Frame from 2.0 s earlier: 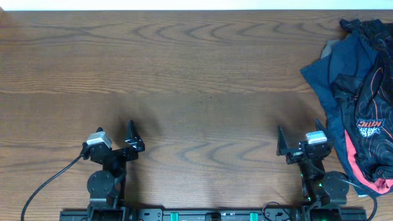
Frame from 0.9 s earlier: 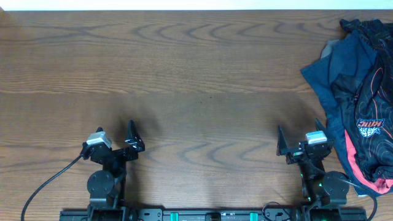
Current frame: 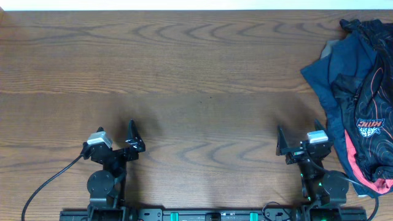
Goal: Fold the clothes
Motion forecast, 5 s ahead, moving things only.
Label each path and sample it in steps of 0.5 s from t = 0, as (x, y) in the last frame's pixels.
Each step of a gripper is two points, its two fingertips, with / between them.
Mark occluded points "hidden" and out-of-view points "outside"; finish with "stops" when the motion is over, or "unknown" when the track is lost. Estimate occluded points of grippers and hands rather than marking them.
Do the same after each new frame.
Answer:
black patterned cycling jersey: (370, 104) (370, 104) (370, 104) (370, 104) (370, 104) (370, 102) (367, 90) (334, 86) (306, 92) (297, 97) (295, 98)
robot's left gripper: (104, 128)/(133, 122) (110, 133)/(139, 126) (107, 127)/(138, 118) (108, 127)/(139, 118) (108, 127)/(139, 118) (108, 127)/(139, 118) (108, 127)/(139, 118) (108, 127)/(139, 118) (108, 125)/(139, 117) (115, 114)/(144, 106) (165, 102)/(189, 98)
robot's right gripper: (279, 127)/(313, 121) (284, 126)/(318, 122) (298, 117)/(333, 121) (338, 138)/(366, 150) (353, 139)/(368, 148) (354, 143)/(354, 143) (345, 97)/(345, 97) (251, 92)/(251, 92) (200, 107)/(200, 107) (224, 91)/(253, 86) (265, 107)/(297, 109)

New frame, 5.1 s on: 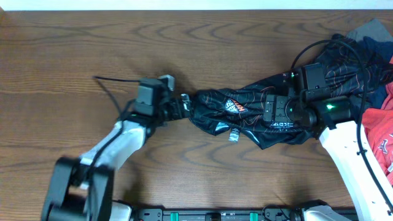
black patterned cycling jersey: (295, 98) (284, 95) (233, 88) (181, 84) (181, 84) (180, 86) (179, 87) (178, 88) (178, 88) (178, 88) (176, 93)
robot's left gripper: (174, 106)/(197, 103) (206, 105)/(207, 105) (110, 73)/(126, 62) (159, 110)/(178, 98) (171, 119)/(193, 107) (179, 132)/(179, 131) (139, 137)/(139, 137) (150, 145)/(170, 126) (173, 143)/(191, 123) (177, 138)/(182, 133) (157, 149)/(157, 148)
robot's right gripper: (266, 107)/(298, 109) (266, 107)/(298, 110) (269, 110)/(301, 112) (269, 110)/(302, 112) (269, 112)/(302, 114) (269, 112)/(302, 114) (269, 112)/(302, 114) (269, 110)/(302, 113) (270, 112)/(302, 115) (270, 112)/(302, 115) (270, 117)/(303, 120)

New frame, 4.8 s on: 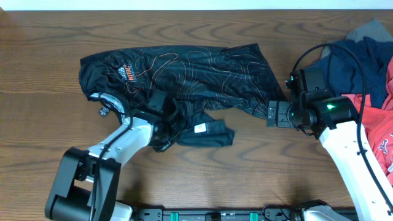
black patterned cycling jersey: (178, 88) (173, 100) (172, 102) (173, 102) (174, 102) (175, 104) (176, 104) (175, 105) (178, 96) (183, 80) (177, 89)
robot's left gripper: (175, 141)/(175, 141) (116, 145)/(116, 145) (111, 150)/(111, 150) (111, 151)/(112, 151) (111, 152)/(112, 151) (111, 152)/(112, 151) (111, 152)/(112, 151) (111, 152)/(112, 151) (109, 138)/(110, 138) (79, 76)/(80, 76) (35, 55)/(36, 55)
robot's right gripper: (270, 115)/(303, 117) (268, 116)/(299, 122) (258, 126)/(284, 131) (255, 130)/(275, 137) (256, 132)/(277, 140) (262, 136)/(286, 146) (258, 136)/(281, 146) (267, 137)/(275, 141) (274, 129)/(274, 129) (302, 70)/(302, 70) (343, 42)/(343, 42)

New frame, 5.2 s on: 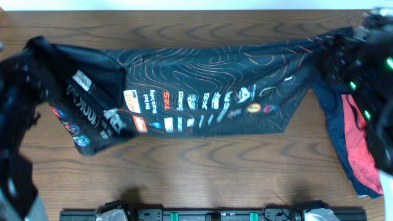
black patterned cycling jersey: (175, 92) (183, 62) (200, 7) (219, 29) (237, 63) (239, 65) (239, 66) (239, 66) (229, 78) (217, 90) (208, 100)
robot's left gripper: (42, 46)/(43, 46) outside outside (108, 73)/(109, 72) (136, 97)/(146, 93) (164, 88)/(184, 84) (174, 82)/(190, 79) (188, 94)/(188, 94) (137, 120)/(138, 120) (129, 133)/(130, 133) (125, 145)/(126, 144)
robot's right gripper: (334, 36)/(334, 36) outside outside (327, 71)/(327, 71) (312, 111)/(312, 111) (312, 111)/(312, 111) (312, 110)/(312, 110) (312, 109)/(312, 109) (310, 113)/(310, 113) (305, 142)/(305, 142) (315, 139)/(315, 139)

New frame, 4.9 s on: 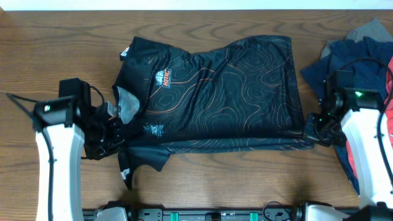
black patterned cycling jersey: (208, 101) (208, 90) (208, 90) (208, 90) (209, 91) stops
robot's left gripper: (126, 147)/(127, 147) (123, 114)/(124, 114) (128, 96)/(128, 96) (130, 103)/(143, 95) (141, 116)/(156, 110) (155, 127)/(171, 125) (162, 132)/(173, 131) (170, 136)/(171, 136) (173, 90)/(187, 89) (139, 104)/(159, 100) (112, 127)/(131, 118)
robot's right gripper: (315, 140)/(315, 140) (309, 110)/(309, 110) (301, 95)/(301, 95) (290, 100)/(309, 106) (290, 117)/(304, 121) (300, 127)/(300, 127) (299, 129)/(306, 131) stops

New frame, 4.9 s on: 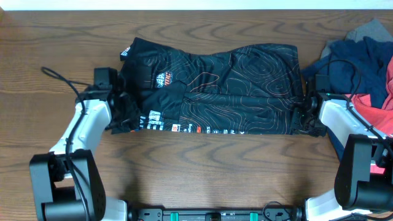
black patterned cycling jersey: (211, 93) (211, 93) (206, 100) (205, 102) (205, 103) (205, 106) (205, 110) (206, 114) stops
robot's left gripper: (115, 122)/(133, 114) (116, 132)/(122, 129) (118, 152)/(119, 152) (112, 158)/(113, 157) (111, 156)/(112, 155) (110, 158)/(112, 157) (108, 157)/(109, 156) (102, 153)/(114, 145) stops
robot's right gripper: (298, 128)/(306, 131) (298, 128)/(306, 131) (301, 140)/(305, 141) (300, 145)/(307, 148) (297, 119)/(311, 124) (305, 140)/(305, 140) (302, 146)/(319, 152) (299, 126)/(312, 131) (296, 130)/(309, 135) (295, 118)/(307, 123) (291, 106)/(305, 112)

